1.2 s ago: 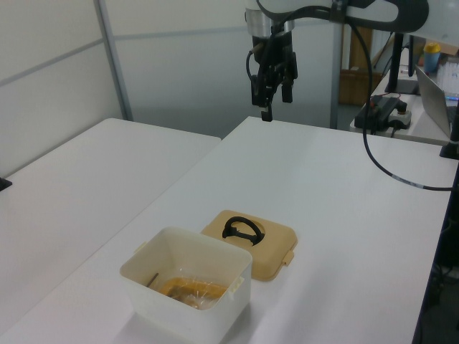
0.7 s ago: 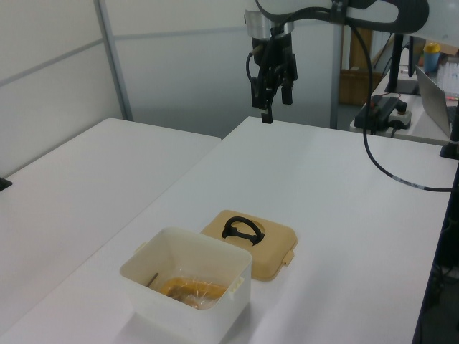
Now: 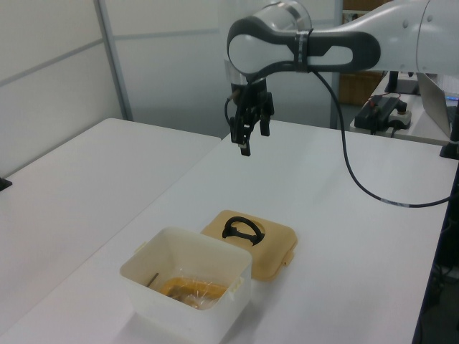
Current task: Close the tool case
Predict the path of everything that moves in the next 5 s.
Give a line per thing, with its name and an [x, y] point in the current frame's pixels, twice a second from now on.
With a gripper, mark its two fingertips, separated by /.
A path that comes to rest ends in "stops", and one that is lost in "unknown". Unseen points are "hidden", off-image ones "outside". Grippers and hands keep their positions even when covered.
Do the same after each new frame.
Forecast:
tan lid with black handle: [245, 243] [245, 243] [245, 243] [245, 243] [245, 243] [245, 243] [243, 245] [237, 228] [234, 196] [220, 202] [202, 224]
gripper: [266, 136]/[247, 154] [264, 155]/[248, 175] [260, 176]/[246, 199] [257, 191]/[244, 215] [256, 205]/[243, 229] [250, 217]/[240, 236] [244, 227]/[241, 233] [238, 213]/[236, 216] [240, 174]/[238, 176] [227, 178]/[225, 180] [208, 202]/[206, 204]

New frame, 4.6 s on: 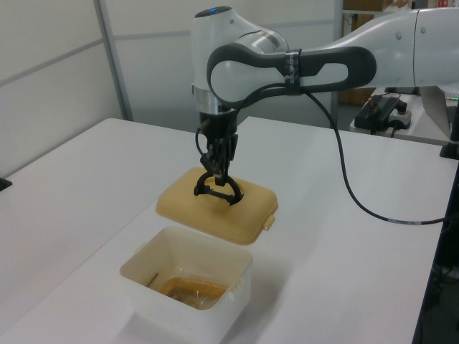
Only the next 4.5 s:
tan lid with black handle: [217, 204] [199, 228] [192, 244] [192, 260] [189, 265] [186, 264] stops
gripper: [224, 181]/[222, 184] [206, 204]/[204, 207] [196, 218]/[193, 220] [195, 229]/[192, 231] [194, 241]/[191, 244] [187, 237]/[184, 240] [189, 228]/[176, 240] [195, 218]/[170, 241] [219, 191]/[197, 216] [255, 149]/[238, 171]

